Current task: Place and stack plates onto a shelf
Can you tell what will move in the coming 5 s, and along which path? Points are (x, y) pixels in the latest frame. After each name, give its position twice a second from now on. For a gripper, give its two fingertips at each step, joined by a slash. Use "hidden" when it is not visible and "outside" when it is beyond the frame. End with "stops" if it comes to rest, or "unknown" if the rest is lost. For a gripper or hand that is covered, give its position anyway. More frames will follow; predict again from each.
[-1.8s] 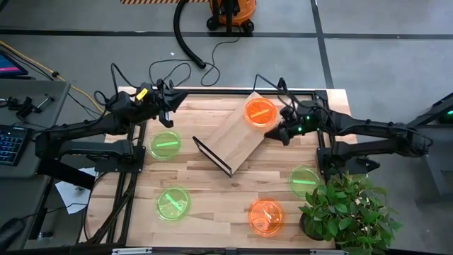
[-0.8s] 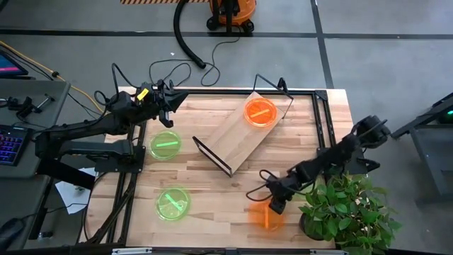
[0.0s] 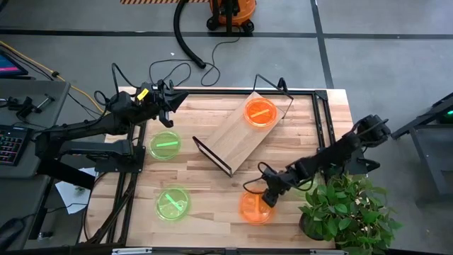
orange translucent plate: (256, 207) (258, 205) (257, 205) (258, 206) (262, 212) (260, 200) (261, 165) (262, 134) (266, 114) (264, 111) (262, 111)
robot's right gripper: (264, 198)/(268, 193) (270, 190)/(274, 184) (267, 196)/(270, 191) (269, 193)/(270, 193) (269, 197)/(269, 197) (268, 181)/(268, 181) (273, 142)/(273, 142) (279, 129)/(279, 129) (285, 116)/(285, 116) (283, 115)/(283, 115) (277, 116)/(278, 116)

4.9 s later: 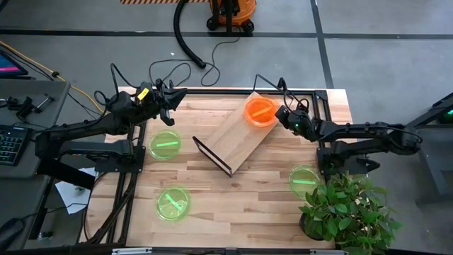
green translucent plate: (165, 145) (165, 145) (165, 145) (165, 145) (165, 145) (165, 145) (165, 145) (165, 145) (165, 145) (165, 145) (162, 136)
robot's left gripper: (187, 89)/(187, 89) (188, 89)/(188, 89) (187, 88)/(187, 88) (187, 88)/(187, 88) (189, 89)/(190, 90) (173, 137)/(177, 141) (170, 149)/(175, 154) (173, 150)/(178, 155) (170, 151)/(175, 156) (173, 153)/(173, 153) (173, 144)/(173, 144)
robot's right gripper: (278, 115)/(278, 115) (273, 115)/(277, 118) (271, 115)/(277, 117) (268, 122)/(273, 121) (272, 130)/(275, 127) stops

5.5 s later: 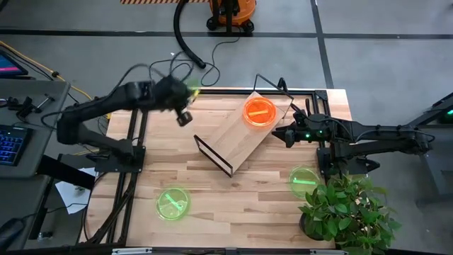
green translucent plate: (183, 95) (214, 113) (234, 127) (234, 127) (234, 130) (234, 133) stops
robot's left gripper: (188, 101)/(188, 101) (223, 122)/(223, 122) (227, 140)/(227, 140) (229, 139)/(229, 139) (229, 140)/(229, 140) (229, 141)/(229, 142) (229, 140)/(229, 144) (232, 110)/(233, 113) (206, 103)/(206, 105) (199, 99)/(198, 102) (200, 101)/(200, 104)
robot's right gripper: (272, 133)/(276, 130) (272, 132)/(276, 129) (273, 131)/(276, 128) (273, 131)/(276, 128) (273, 131)/(276, 128) (272, 131)/(276, 128) (272, 130)/(276, 128) (272, 130)/(275, 128) (271, 134)/(274, 131) (272, 141)/(275, 138) (272, 144)/(275, 141)

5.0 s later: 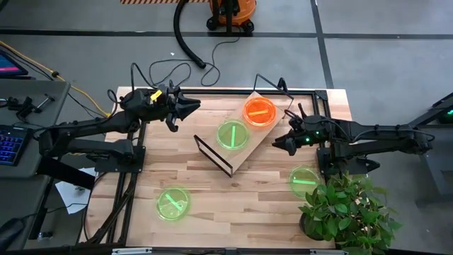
green translucent plate: (305, 182) (305, 182) (303, 183) (295, 184) (285, 182) (275, 180) (271, 180) (267, 182) (265, 183) stops
robot's right gripper: (272, 144)/(275, 141) (292, 173)/(296, 170) (304, 180)/(308, 177) (289, 182)/(293, 179) (271, 175)/(274, 173) (288, 171)/(292, 169) (284, 172)/(288, 171) (285, 172)/(286, 172) (285, 176)/(285, 176) (281, 168)/(283, 168) (271, 171)/(276, 169)

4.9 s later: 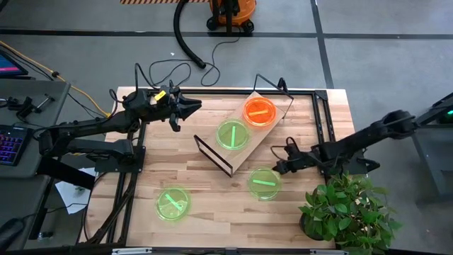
green translucent plate: (264, 183) (261, 186) (258, 190) (257, 192) (251, 173) (242, 143) (246, 120) (249, 118) (251, 120) (243, 126) (235, 131)
robot's left gripper: (201, 101)/(201, 104) (201, 102)/(201, 104) (202, 104)/(202, 107) (202, 104)/(202, 107) (201, 100)/(201, 103) (200, 99)/(200, 101) (198, 96)/(198, 99) (198, 96)/(198, 99) (198, 96)/(198, 99) (195, 92)/(195, 95) (195, 92)/(195, 95)
robot's right gripper: (273, 169)/(279, 167) (270, 178)/(274, 176) (274, 181)/(274, 181) (270, 185)/(270, 185) (264, 165)/(264, 165) (256, 136)/(256, 136) (261, 122)/(261, 122) (263, 123)/(263, 123) (270, 117)/(270, 117) (259, 124)/(259, 124) (252, 129)/(252, 129)

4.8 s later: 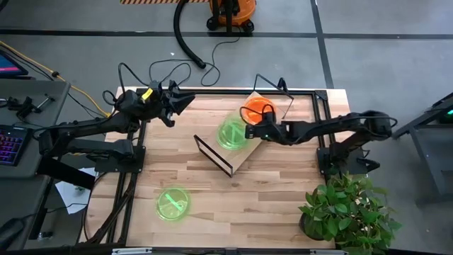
robot's left gripper: (195, 92)/(195, 95) (195, 92)/(195, 95) (195, 92)/(195, 95) (196, 93)/(196, 96) (197, 94)/(197, 97) (197, 95)/(197, 97) (197, 95)/(197, 97) (198, 98)/(198, 100) (201, 131)/(200, 133) (184, 174)/(183, 178) (187, 181)/(184, 188)
robot's right gripper: (252, 127)/(252, 127) (248, 130)/(251, 130) (251, 128)/(259, 125) (272, 132)/(279, 126) (272, 139)/(278, 132) (285, 146)/(284, 140) (279, 148)/(278, 140) (279, 148)/(278, 141) (278, 146)/(278, 139) (277, 142)/(279, 136) (278, 141)/(279, 135)

